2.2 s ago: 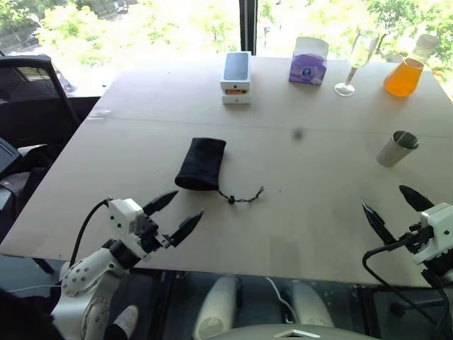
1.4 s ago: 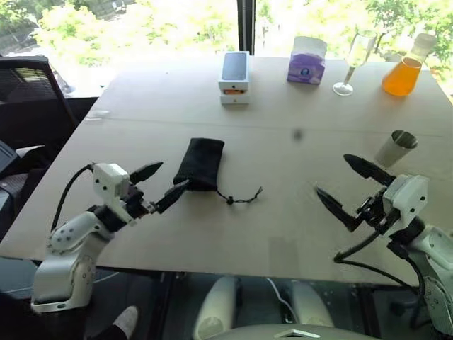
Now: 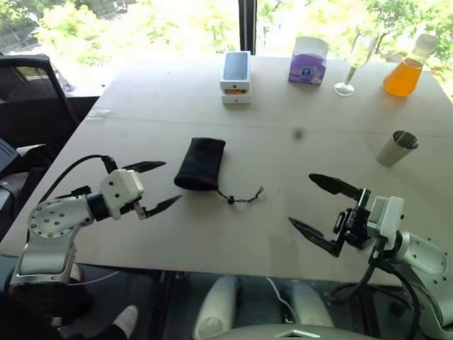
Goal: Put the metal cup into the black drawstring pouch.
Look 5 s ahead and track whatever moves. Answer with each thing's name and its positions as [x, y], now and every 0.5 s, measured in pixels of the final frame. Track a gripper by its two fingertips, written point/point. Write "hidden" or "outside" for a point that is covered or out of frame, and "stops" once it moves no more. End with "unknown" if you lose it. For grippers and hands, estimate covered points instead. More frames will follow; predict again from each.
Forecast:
black drawstring pouch: [201, 164] [202, 163] [203, 160] [206, 157] [208, 158] [209, 157] [239, 166] [265, 172] [272, 166] [271, 165] [268, 164]
metal cup: [397, 149] [397, 149] [397, 149] [397, 149] [397, 149] [397, 149] [394, 147] [392, 145] [394, 145] [394, 145] [360, 153]
left gripper: [167, 163]/[182, 195] [171, 159]/[186, 189] [177, 155]/[192, 182] [186, 151]/[199, 175] [196, 152]/[206, 171] [206, 154]/[212, 165] [241, 164]/[244, 172] [270, 171]/[273, 176] [278, 165]/[281, 170] stops
right gripper: [288, 217]/[309, 175] [283, 220]/[303, 177] [277, 221]/[298, 179] [276, 222]/[298, 180] [277, 224]/[300, 183] [278, 225]/[302, 185] [314, 193]/[344, 162] [350, 163]/[379, 142] [379, 148]/[390, 130] [375, 150]/[390, 133] [345, 158]/[360, 144]

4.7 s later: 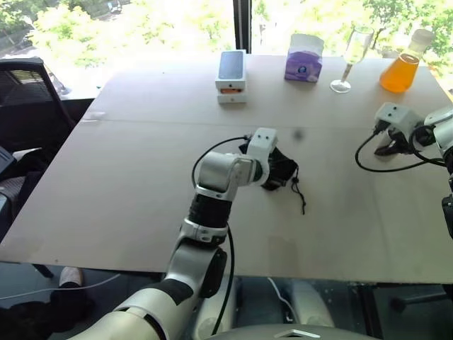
black drawstring pouch: [271, 165] [266, 163] [266, 163] [259, 160] [250, 153] [247, 147] [245, 142] [243, 137] [243, 135] [238, 132] [239, 125]
metal cup: [394, 144] [338, 158] [309, 152] [302, 156] [277, 156] hidden hidden hidden hidden hidden hidden
left gripper: [277, 164]/[280, 170] [277, 161]/[280, 166] [276, 163]/[278, 168] [267, 161]/[268, 166] [261, 152]/[262, 157] [260, 147]/[260, 153] [260, 144]/[260, 149] [261, 140]/[262, 145] [262, 135]/[263, 140] [257, 125]/[258, 129] [258, 124]/[259, 128]
right gripper: [374, 152]/[390, 135] [325, 162]/[340, 150] [301, 156]/[315, 146] [296, 158]/[309, 150] [269, 157]/[281, 150] [256, 156]/[266, 148] [247, 155]/[257, 146] [245, 153]/[254, 144] [246, 152]/[255, 143] [234, 144]/[246, 135] [234, 140]/[246, 131]

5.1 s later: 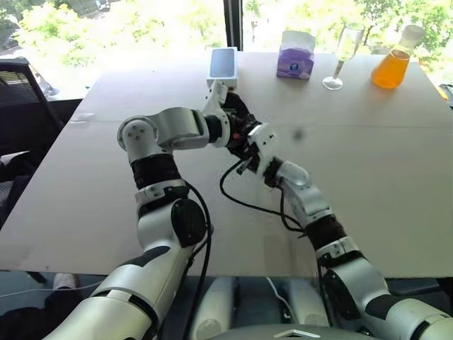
black drawstring pouch: [239, 123] [234, 137] [245, 119] [237, 129] [237, 128] [242, 115] [238, 138] [223, 164] [220, 165] [217, 165] [210, 164]
left gripper: [258, 124]/[259, 128] [259, 128]/[260, 132] [264, 125]/[265, 129] [258, 122]/[259, 126] [262, 117]/[264, 121] [270, 108]/[272, 112] [260, 125]/[261, 130] [243, 154]/[244, 158] [248, 154]/[249, 158] [246, 155]/[247, 159] [238, 158]/[239, 161]
right gripper: [234, 139]/[246, 130] [225, 149]/[236, 139] [245, 136]/[253, 127] [232, 141]/[243, 131] [230, 139]/[241, 129] [239, 130]/[251, 119] [233, 144]/[244, 133] [224, 171]/[233, 158] [229, 165]/[242, 147] [240, 165]/[252, 148] [233, 168]/[240, 155]

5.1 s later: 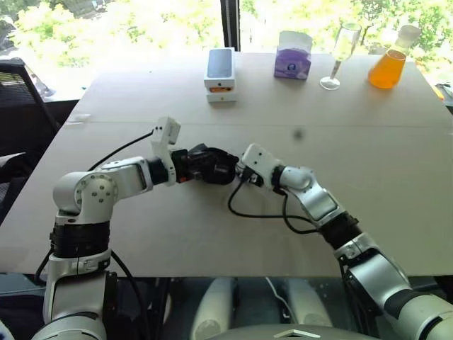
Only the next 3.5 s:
black drawstring pouch: [208, 164] [204, 164] [216, 157] [217, 162] [217, 162] [216, 164] [214, 166] [212, 164]
left gripper: [236, 158]/[237, 161] [226, 156]/[226, 160] [224, 147]/[233, 152] [237, 125]/[248, 133] [249, 121]/[255, 129] [250, 142]/[253, 146] [243, 161]/[246, 167] [236, 156]/[239, 161]
right gripper: [231, 169]/[238, 157] [243, 154]/[246, 152] [266, 119]/[269, 116] [254, 113]/[258, 109] [246, 108]/[249, 105] [273, 112]/[277, 110] [309, 143]/[316, 137] [316, 171]/[329, 161]

